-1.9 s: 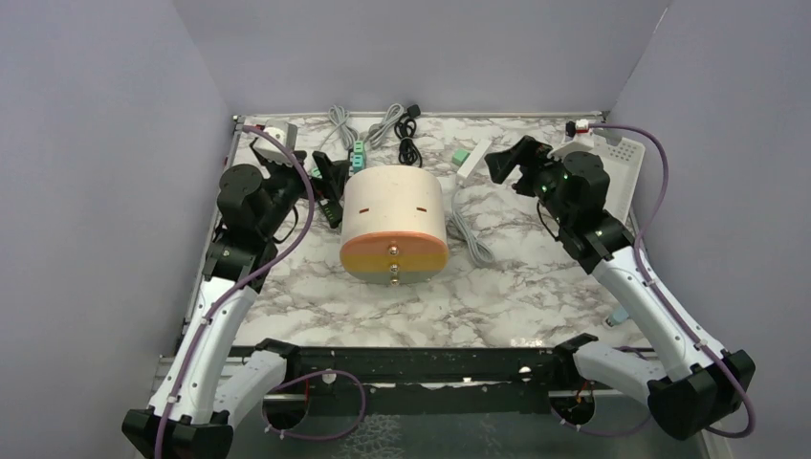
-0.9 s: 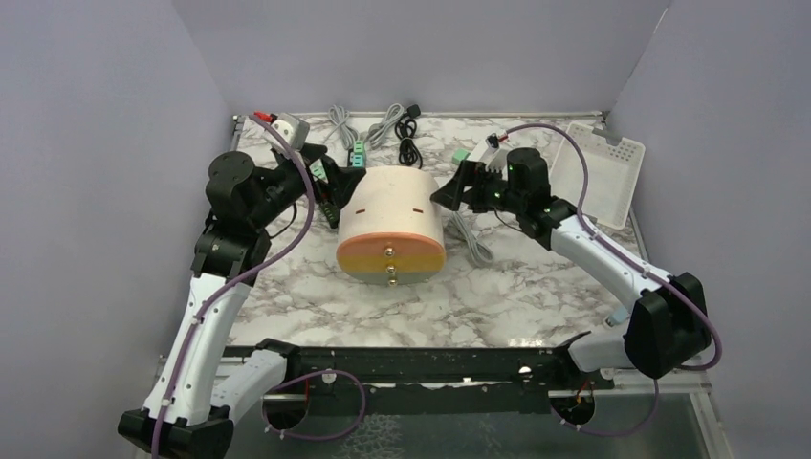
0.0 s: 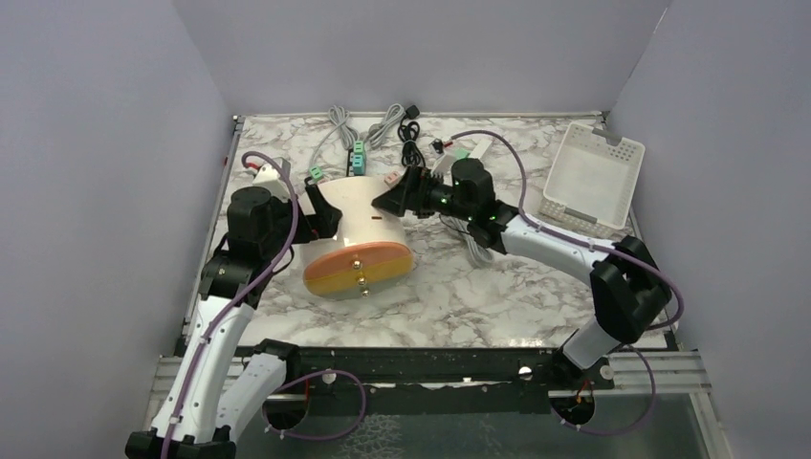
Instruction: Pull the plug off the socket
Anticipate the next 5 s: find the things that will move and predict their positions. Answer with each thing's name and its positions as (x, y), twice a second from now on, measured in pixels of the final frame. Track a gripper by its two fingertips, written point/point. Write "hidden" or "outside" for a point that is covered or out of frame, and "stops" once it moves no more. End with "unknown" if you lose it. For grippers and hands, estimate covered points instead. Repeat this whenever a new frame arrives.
rounded cream drawer box with orange front: (355, 236) (319, 243) (299, 242) (294, 236) (288, 228) (280, 201) (273, 174) (281, 151) (291, 131) (289, 131) (278, 125)
robot's left gripper: (306, 217)/(342, 213) (251, 229)/(291, 211) (240, 225)/(275, 199) (237, 220)/(268, 192) (236, 222)/(267, 193) (220, 208)/(246, 176) (222, 182)/(242, 149) (242, 164)/(256, 130) (243, 139)/(254, 105) (247, 100)/(282, 79) (337, 149)/(366, 145)
robot's right gripper: (373, 204)/(394, 205) (307, 203)/(329, 204) (330, 204)/(356, 196) (335, 287)/(358, 261) (298, 275)/(322, 249) (271, 257)/(293, 232) (299, 190)/(319, 173) (323, 179)/(343, 162) (346, 197)/(366, 179) (372, 202)/(393, 181) (392, 211)/(416, 192)

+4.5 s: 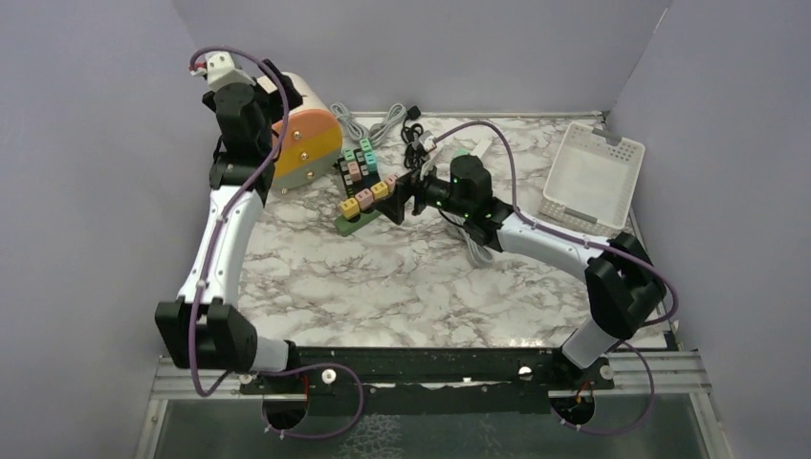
rounded cream drawer box with orange front: (289, 131) (277, 125) (265, 119) (256, 114) stops
green power strip: (378, 205) (378, 205) (378, 205) (378, 205) (378, 205) (378, 205) (378, 205) (377, 230) (370, 231) (367, 232) (362, 233)
pink cube plug: (394, 183) (394, 183) (394, 183) (394, 183) (394, 183) (395, 183) (395, 184) (392, 211) (386, 217) (382, 219) (380, 222)
yellow cube plug: (380, 191) (380, 191) (380, 191) (380, 191) (380, 191) (380, 192) (380, 193) (375, 216) (369, 216) stops
pink cube plug: (365, 199) (365, 199) (365, 199) (365, 199) (365, 199) (365, 200) (365, 200) (358, 218) (352, 214) stops
yellow cube plug: (350, 208) (350, 208) (350, 208) (350, 208) (350, 208) (350, 209) (351, 209) (342, 220) (337, 212) stops
robot's left gripper: (250, 99)/(286, 79) (338, 148)/(367, 145) (332, 126)/(362, 123) (292, 133)/(321, 124) (323, 131)/(352, 129) (328, 161)/(356, 160) (327, 185)/(355, 185) (331, 232)/(356, 224) (344, 248)/(365, 235) (348, 251)/(364, 231) (358, 237)/(360, 231)
robot's right gripper: (373, 203)/(394, 182) (392, 211)/(416, 192) (389, 194)/(412, 176) (398, 205)/(400, 175) (397, 191)/(394, 162) (398, 194)/(393, 168) (394, 194)/(392, 184) (397, 216)/(398, 209) (385, 226)/(389, 222) (378, 221)/(383, 216) (380, 230)/(385, 225)

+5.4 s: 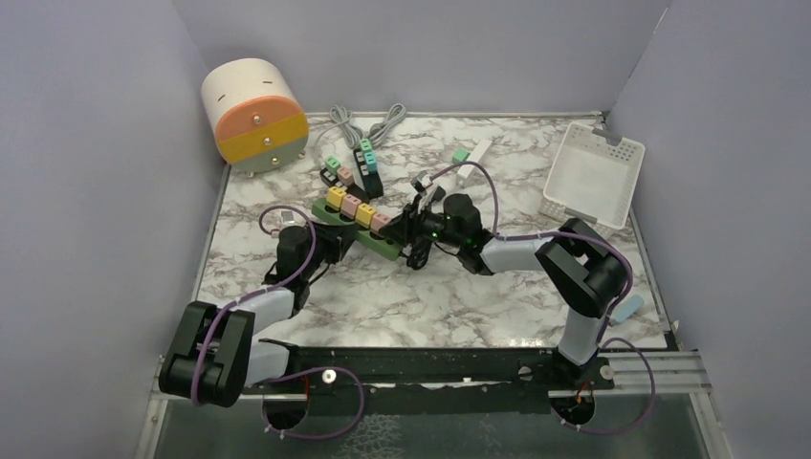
green power strip: (357, 229) (358, 225) (359, 221) (346, 247) (328, 222) (304, 189) (305, 186) (322, 199) (333, 207) stops
pink cube plug: (380, 224) (381, 218) (383, 212) (400, 183) (422, 231) (437, 261) (435, 262) (433, 249) (432, 240) stops
yellow cube plug: (365, 214) (366, 209) (366, 204) (356, 233) (342, 211) (322, 183) (324, 182) (339, 197) (349, 207) stops
pink cube plug: (350, 205) (350, 200) (351, 196) (343, 222) (329, 199) (309, 166) (314, 163) (333, 178) (345, 187) stops
yellow cube plug: (335, 197) (336, 192) (337, 187) (330, 213) (316, 186) (298, 150) (306, 145) (328, 159) (342, 168) stops
robot's left gripper: (355, 232)/(356, 227) (354, 222)/(356, 216) (352, 225)/(355, 219) (342, 249)/(345, 243) (328, 229)/(333, 223) (280, 194)/(285, 188) (320, 192)/(326, 190) (331, 205)/(336, 204) (328, 207)/(333, 205) stops
robot's right gripper: (379, 227)/(384, 222) (385, 210)/(390, 207) (382, 216)/(388, 210) (373, 184)/(379, 176) (433, 249)/(438, 246) (438, 270)/(442, 270) (437, 247)/(445, 247) (421, 202)/(435, 199) (367, 195)/(379, 189) (338, 205)/(347, 200) (343, 204)/(347, 202)

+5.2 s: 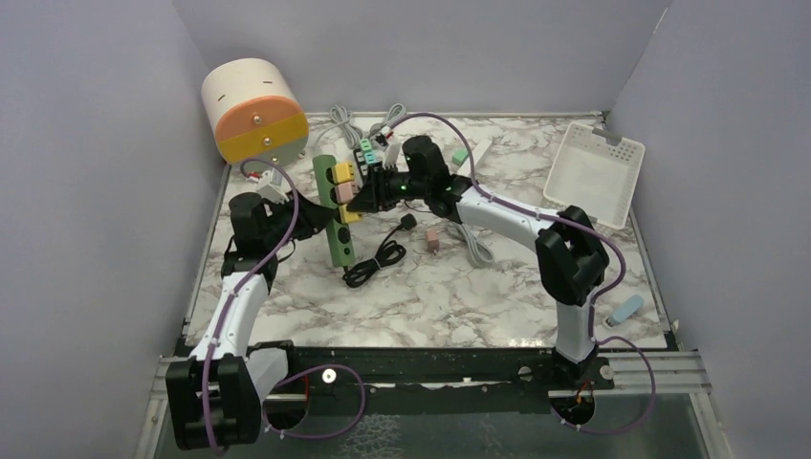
green power strip: (333, 210) (297, 213) (299, 210) (303, 209) (327, 207) (338, 208) (342, 206) (355, 210) (308, 215) (290, 212) (322, 208)
yellow cube plug: (350, 212) (416, 165) (427, 221) (427, 221) (438, 227) (438, 227) (438, 227) (438, 227) (438, 227) hidden (438, 227)
pink cube plug: (346, 191) (307, 194) (310, 190) (314, 189) (342, 188) (353, 188) (356, 187) (386, 197) (422, 210) (430, 227) (416, 232)
yellow cube plug: (342, 172) (299, 177) (303, 172) (308, 171) (338, 169) (350, 169) (353, 167) (371, 176) (318, 179) (302, 169) (345, 175)
robot's left gripper: (326, 211)/(332, 209) (294, 217)/(301, 212) (296, 213)/(303, 210) (300, 211)/(307, 208) (323, 208)/(330, 206) (337, 211)/(345, 210) (338, 207)/(345, 206) (350, 213)/(357, 212) (299, 218)/(308, 215) (283, 208)/(292, 206) (320, 205)/(328, 206)
robot's right gripper: (351, 206)/(355, 204) (416, 161)/(420, 160) (426, 214)/(430, 214) (423, 207)/(430, 208) (389, 176)/(398, 172) (354, 187)/(363, 180) (351, 197)/(355, 195) (381, 206)/(384, 204) (418, 216)/(421, 216) (429, 239)/(439, 238) (418, 195)/(433, 191)

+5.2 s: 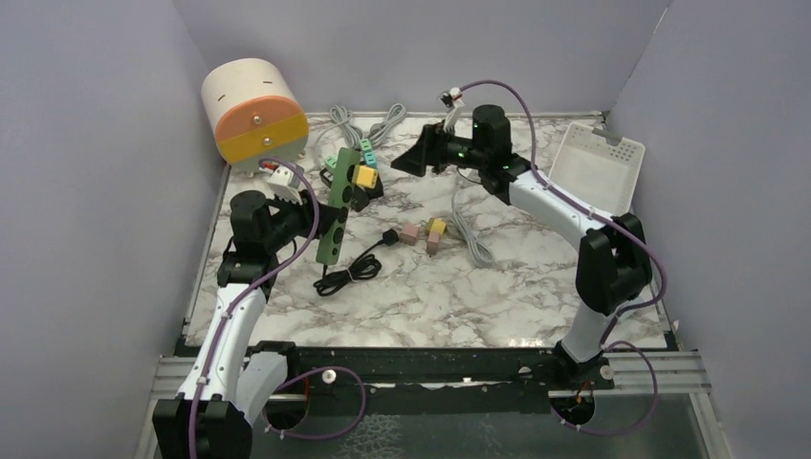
green power strip: (338, 205) (342, 207) (359, 216) (382, 220) (374, 222) (334, 230) (271, 248) stops
pink cube plug: (409, 233) (410, 233) (414, 233) (428, 222) stops
yellow cube plug: (366, 177) (369, 179) (388, 193) (410, 196) (400, 195) (402, 191) (416, 186) hidden (431, 232) stops
robot's left gripper: (331, 206)/(339, 208) (334, 206)/(341, 208) (273, 212)/(277, 211) (298, 203)/(320, 199) (368, 222)/(391, 233) (331, 217)/(340, 216) (271, 243)/(282, 236) (246, 240)/(276, 219) (267, 224)/(295, 204) (277, 222)/(305, 204) (288, 220)/(315, 205)
robot's right gripper: (392, 165)/(406, 159) (354, 184)/(360, 182) (381, 204)/(385, 202) (403, 209)/(407, 208) (387, 207)/(390, 205) (391, 210)/(395, 209) (416, 225)/(422, 224) (429, 235)/(449, 232) (389, 169)/(411, 161) (361, 159)/(380, 151) (366, 167)/(372, 165)

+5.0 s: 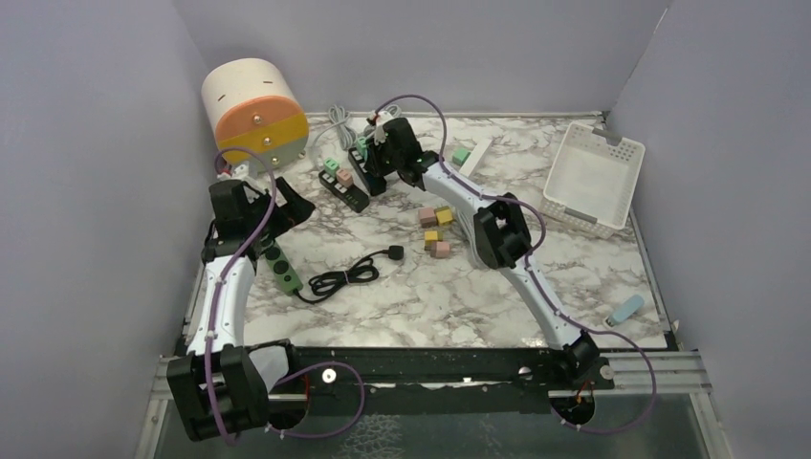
black power strip: (366, 171) (376, 175) (387, 179) (395, 174) (390, 171) (378, 180) (379, 181) (390, 182) (403, 183) stops
teal cube plug: (369, 156) (379, 161) (390, 163) (402, 158) (400, 156) (404, 183) (436, 218) (441, 229) stops
mint green cube plug: (362, 145) (372, 150) (384, 153) (397, 147) (395, 145) (381, 156) (383, 157) (396, 159) (409, 162) stops
robot's left gripper: (287, 220)/(314, 205) (362, 224)/(387, 215) (377, 200)/(400, 190) (397, 196)/(400, 193) (401, 189)/(405, 186) (384, 203)/(388, 199) (382, 205)/(387, 201) (389, 206)/(394, 203) (402, 209)/(408, 207) (398, 205)/(405, 203) (394, 202)/(401, 200)
robot's right gripper: (367, 167)/(372, 165) (380, 172)/(388, 170) (384, 177)/(392, 176) (394, 171)/(402, 170) (401, 165)/(409, 163) (419, 159)/(426, 158) (433, 236)/(442, 236) (421, 198)/(446, 194) (400, 158)/(423, 156) (404, 153)/(418, 152) (407, 161)/(411, 161)

